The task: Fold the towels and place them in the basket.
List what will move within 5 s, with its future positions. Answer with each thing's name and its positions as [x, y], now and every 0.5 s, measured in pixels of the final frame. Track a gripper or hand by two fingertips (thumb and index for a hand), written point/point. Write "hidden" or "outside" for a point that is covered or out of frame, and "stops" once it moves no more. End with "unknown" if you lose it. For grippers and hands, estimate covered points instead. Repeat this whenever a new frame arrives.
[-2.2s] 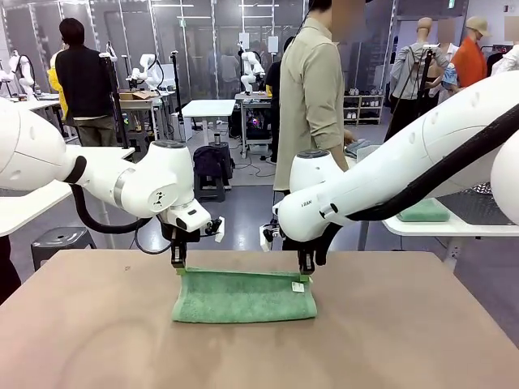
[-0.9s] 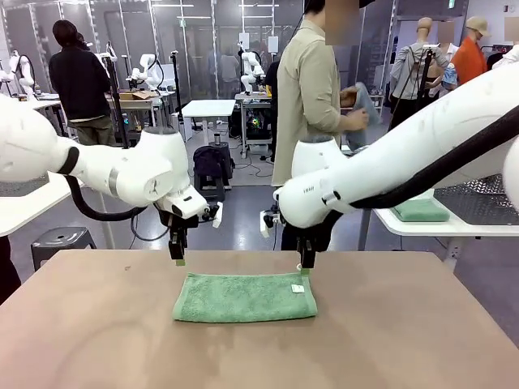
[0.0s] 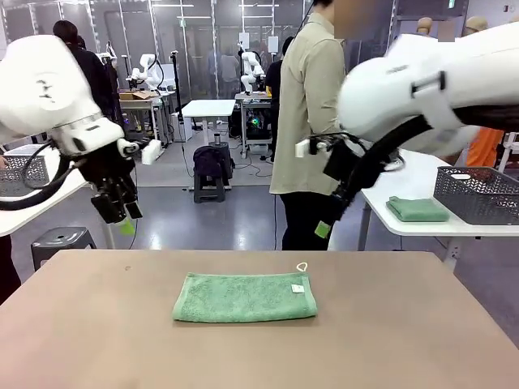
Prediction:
blue-gray towel: hidden [371, 129] hidden [397, 130] hidden hidden hidden hidden hidden [378, 173] [379, 173]
hand on the left: outside [388, 149]/[392, 156] [385, 154]/[388, 161] [416, 119]/[421, 124] [423, 133]/[429, 139] [422, 150]/[428, 156] outside outside [392, 171]/[395, 179] [403, 163]/[407, 171] outside
hand on the right: outside [376, 106]/[379, 111] [364, 128]/[366, 134] [391, 105]/[395, 110] outside outside outside outside outside outside outside
robot's left gripper: [129, 233]/[138, 218] [130, 229]/[139, 214] [134, 242]/[145, 228] stops
robot's right gripper: [337, 221]/[322, 234] [355, 247]/[332, 251] [353, 244]/[330, 249] [345, 270]/[316, 272] [336, 292]/[306, 290] [327, 287]/[298, 282] [324, 294]/[299, 289] [318, 295]/[298, 290] [311, 297]/[298, 295] [307, 297]/[302, 296] [306, 297]/[304, 297]

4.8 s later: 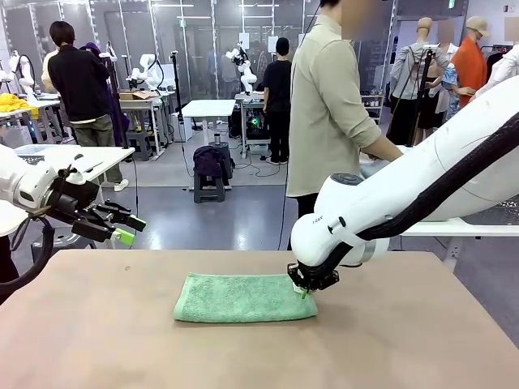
green towel: [246, 298] [250, 298] [253, 297] [255, 295] [258, 296] [262, 298] [265, 299] stops
blue-gray towel: [379, 173] [379, 173] hidden hidden hidden hidden hidden hidden hidden [389, 175] hidden
hand on the left: outside outside outside outside outside outside outside outside [400, 176]/[399, 186] [398, 172]/[396, 182] [411, 168]/[413, 177]
robot's right gripper: [305, 296]/[304, 296] [309, 296]/[307, 295] [323, 280]/[322, 280] [292, 263]/[290, 263] [274, 262]/[273, 262] [293, 267]/[292, 268] [324, 289]/[322, 288] [334, 301]/[323, 300] [339, 302]/[322, 301] [334, 301]/[321, 300] [325, 300]/[325, 300]

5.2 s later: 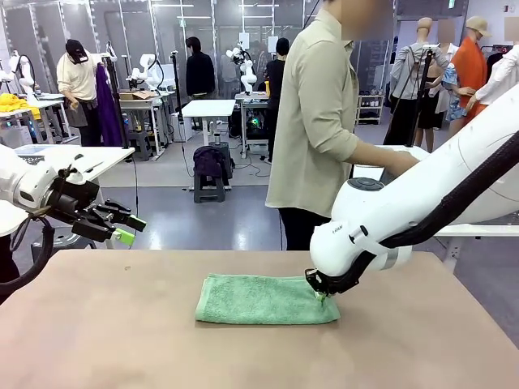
green towel: [268, 301] [266, 300] [250, 297] [239, 297] [236, 297] stops
hand on the left: [422, 165]/[427, 173] outside [437, 207]/[444, 217] [421, 208]/[426, 218] [399, 210]/[400, 220] [377, 212]/[373, 221] [355, 214]/[345, 223] outside outside outside outside
robot's right gripper: [325, 300]/[323, 300] [324, 295]/[322, 295] [289, 262]/[287, 262] [238, 275]/[236, 276] [227, 282]/[219, 283] [220, 272]/[205, 270] [251, 260]/[233, 259] [301, 247]/[280, 246] stops

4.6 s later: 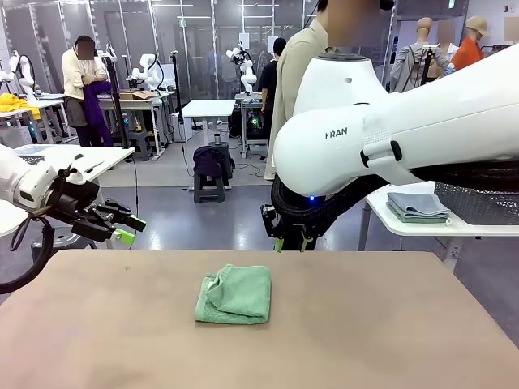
green towel: [234, 296] [234, 296] [234, 296] [234, 296] [234, 296] [234, 296] [234, 296] [242, 296] [335, 295] [375, 292] [414, 289]
white towel: hidden hidden [371, 152] [372, 147] [375, 126] [317, 144] [272, 163] [248, 180] [266, 190] [267, 187] [268, 184]
hand on the left: outside outside outside outside [347, 156]/[345, 165] [334, 120]/[334, 128] [282, 130]/[282, 137] [259, 138]/[259, 145] [264, 143]/[264, 152] [250, 158]/[249, 167] [236, 173]/[234, 182]
hand on the right: outside outside [369, 139]/[371, 143] [375, 122]/[375, 130] [361, 100]/[363, 106] [338, 100]/[337, 109] [286, 109]/[287, 119] [256, 116]/[259, 123] [262, 121]/[262, 129] [274, 126]/[275, 134] [287, 131]/[288, 139]
robot's right gripper: [299, 248]/[279, 248] [299, 250]/[279, 249] [290, 276]/[271, 272] [280, 293]/[263, 287] [277, 299]/[261, 293] [267, 300]/[255, 295] [264, 302]/[257, 299] [272, 294]/[270, 293] [359, 284]/[357, 283] [435, 283]/[432, 282] [445, 275]/[428, 273]

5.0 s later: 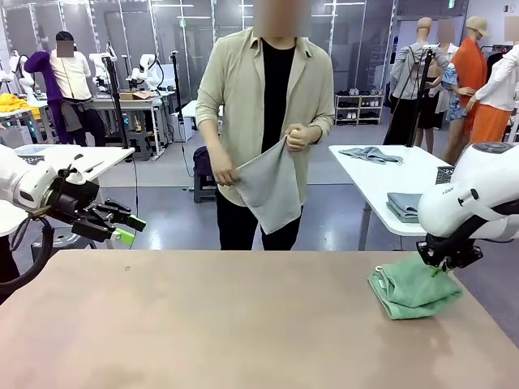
white towel: [268, 184] [238, 203] [208, 223] [223, 247] [228, 255] [238, 224] [245, 247] [249, 286] [252, 317] [249, 317] [247, 317]
hand on the left: [236, 173]/[234, 182] [204, 190]/[204, 200] [172, 207]/[174, 219] [188, 214]/[189, 223] [192, 216]/[194, 224] [195, 184]/[194, 194] [196, 205]/[193, 211] [197, 242]/[191, 242] [197, 271]/[188, 267] [192, 271]/[184, 270] [190, 263]/[181, 265]
hand on the right: [287, 131]/[288, 139] [260, 156]/[262, 163] [234, 181]/[236, 186] [251, 204]/[255, 210] [262, 218]/[266, 224] [282, 187]/[283, 196] [291, 203]/[291, 214] [297, 233]/[296, 246] [302, 258]/[301, 271] [301, 258]/[301, 271] [309, 246]/[312, 258]
robot's right gripper: [445, 275]/[428, 273] [451, 268]/[423, 265] [451, 223]/[414, 221] [439, 215]/[398, 212] stops

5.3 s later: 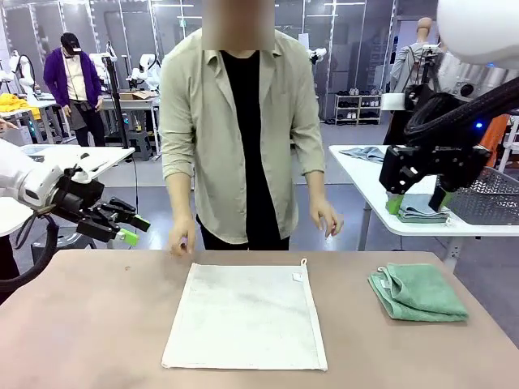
blue-gray towel: [371, 155] hidden hidden hidden hidden hidden hidden [372, 155] [369, 152] [362, 148] [362, 150]
hand on the left: [190, 251]/[181, 255] [237, 244]/[230, 251] [284, 237]/[279, 246] outside outside outside outside outside [360, 157]/[359, 168] [370, 133]/[371, 146] [380, 132]/[380, 142]
hand on the right: [320, 228]/[328, 237] outside outside outside outside outside outside [363, 154]/[372, 155] [361, 142]/[368, 144] [360, 124]/[367, 125] [365, 125]/[374, 122]
robot's left gripper: [137, 241]/[149, 228] [174, 253]/[183, 237] [157, 281]/[162, 262] [151, 295]/[156, 274] [151, 296]/[157, 275] [149, 305]/[159, 275] [135, 347]/[151, 312] [150, 383]/[167, 344] [158, 386]/[171, 346] [157, 387]/[171, 347] outside/[174, 352]
robot's right gripper: [430, 210]/[391, 210] [362, 211]/[343, 228] [318, 246]/[317, 272] [312, 273]/[313, 300] [312, 272]/[312, 298] [313, 279]/[315, 313] [322, 318]/[325, 357] [314, 341]/[318, 382] [312, 350]/outside [312, 349]/outside [321, 348]/[326, 387]

